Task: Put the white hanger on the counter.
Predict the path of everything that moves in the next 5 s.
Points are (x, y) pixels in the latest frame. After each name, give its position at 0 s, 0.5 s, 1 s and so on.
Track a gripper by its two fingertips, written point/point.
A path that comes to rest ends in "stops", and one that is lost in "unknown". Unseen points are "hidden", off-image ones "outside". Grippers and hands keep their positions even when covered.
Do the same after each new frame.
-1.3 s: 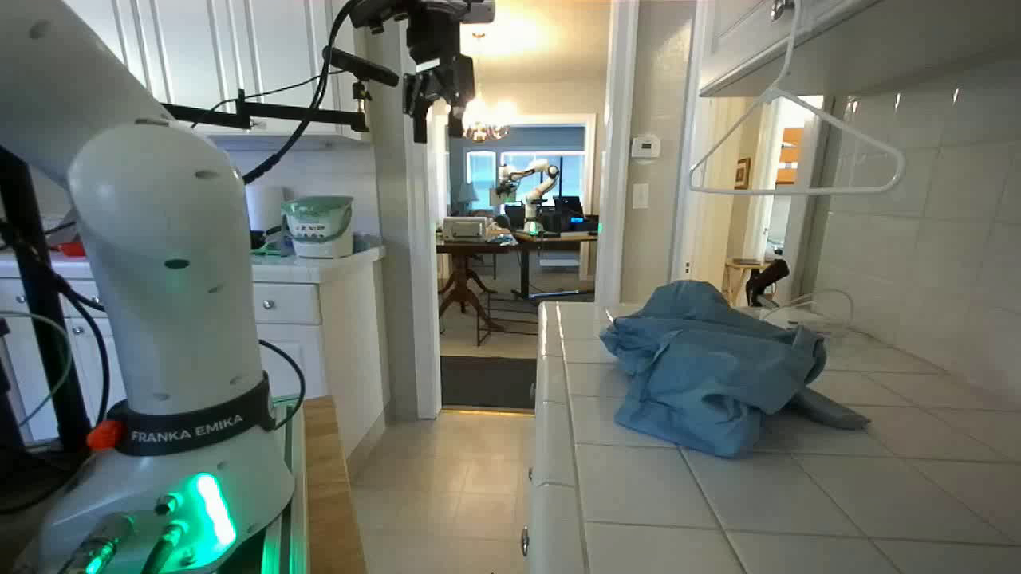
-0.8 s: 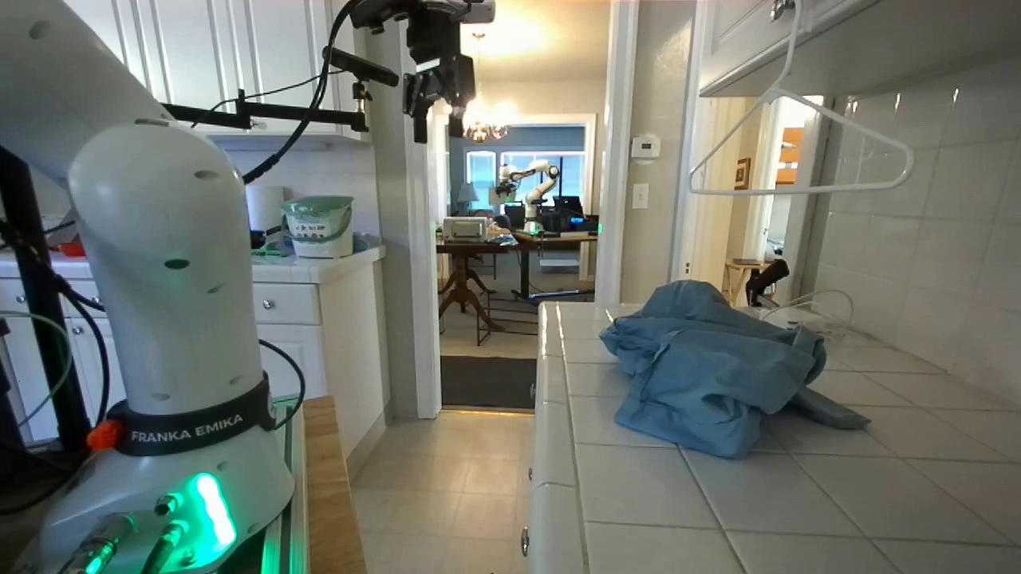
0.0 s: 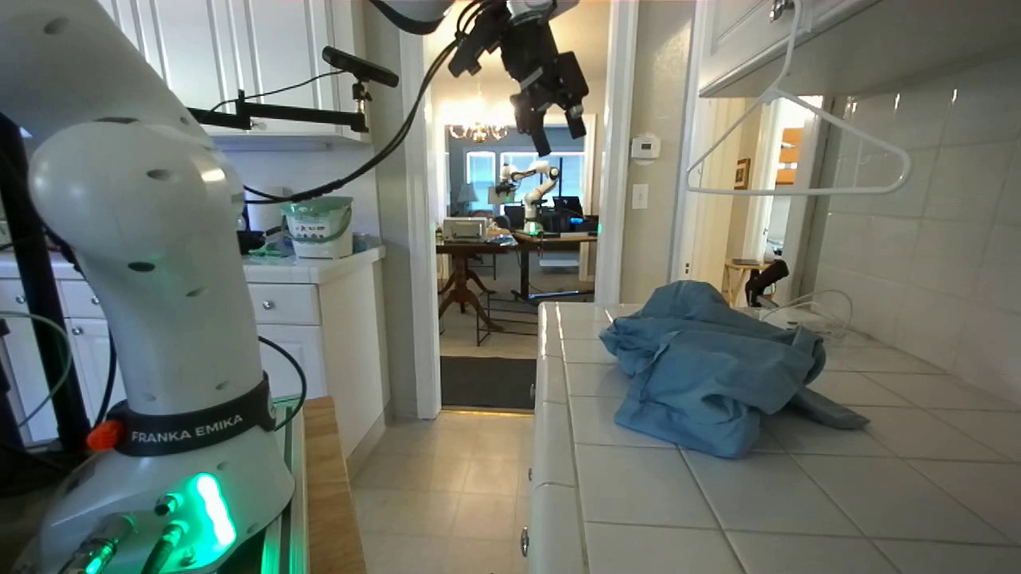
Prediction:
gripper: (581, 136)/(549, 154) (649, 106)/(618, 126) (709, 66)/(675, 90) (745, 62)/(712, 84) (746, 60)/(712, 81) (769, 45)/(731, 67) (795, 49)/(752, 71) (806, 47)/(772, 63) (800, 61)/(790, 66) (800, 56)/(795, 58) (805, 45)/(801, 47)

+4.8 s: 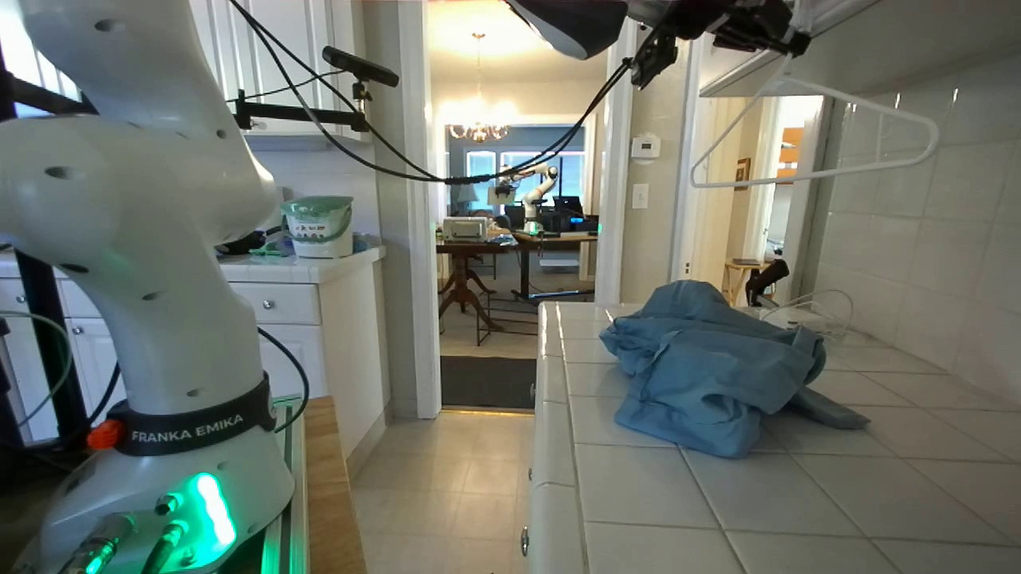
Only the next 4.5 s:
white plastic hanger: (806, 115) (787, 128) (767, 140) (758, 186) (740, 250) (723, 295) (719, 333) (711, 364) (700, 381) (700, 381)
gripper: (803, 47)/(799, 49) (799, 43)/(795, 45) (770, 70)/(767, 71) (771, 116)/(768, 118) (762, 188)/(757, 190) (748, 235)/(744, 236) (751, 272)/(747, 272) (759, 295)/(752, 295) (773, 249)/(746, 253) (701, 160)/(673, 180)

